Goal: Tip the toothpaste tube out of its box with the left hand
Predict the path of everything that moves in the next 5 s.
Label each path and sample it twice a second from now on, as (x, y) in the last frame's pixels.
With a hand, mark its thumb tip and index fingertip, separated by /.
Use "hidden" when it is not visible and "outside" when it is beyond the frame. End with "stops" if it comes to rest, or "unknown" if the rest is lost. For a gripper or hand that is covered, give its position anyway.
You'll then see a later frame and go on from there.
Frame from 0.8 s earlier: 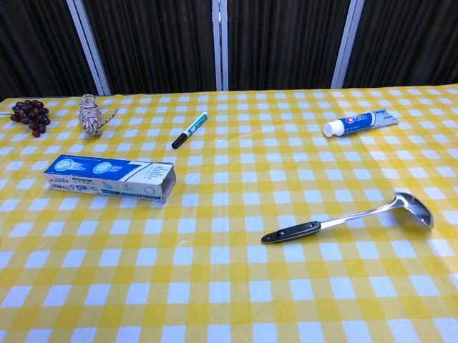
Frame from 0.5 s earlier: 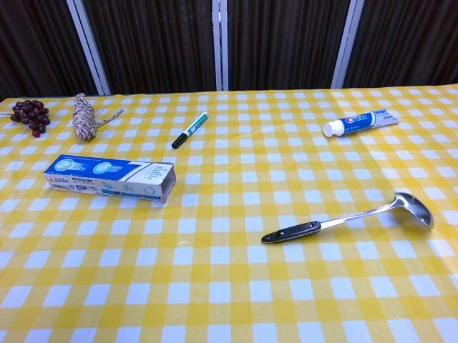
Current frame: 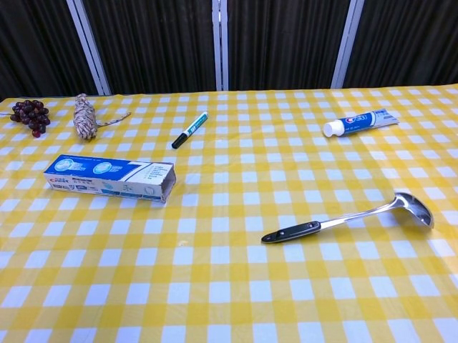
blue and white toothpaste box: (110, 178) (110, 178) (110, 178) (110, 178) (107, 183) (104, 154) (90, 79) (87, 21) (101, 4) (85, 74) (140, 144)
blue toothpaste tube with white cap: hidden hidden hidden hidden hidden hidden hidden (154, 113) (238, 190) stops
left five-fingered robot hand: outside outside (32, 168)/(72, 117) (72, 187)/(106, 145) (94, 190)/(112, 163) (96, 165)/(108, 136) (66, 80)/(88, 54) (47, 24)/(74, 0) outside (58, 81)/(86, 50) (19, 155)/(44, 67)

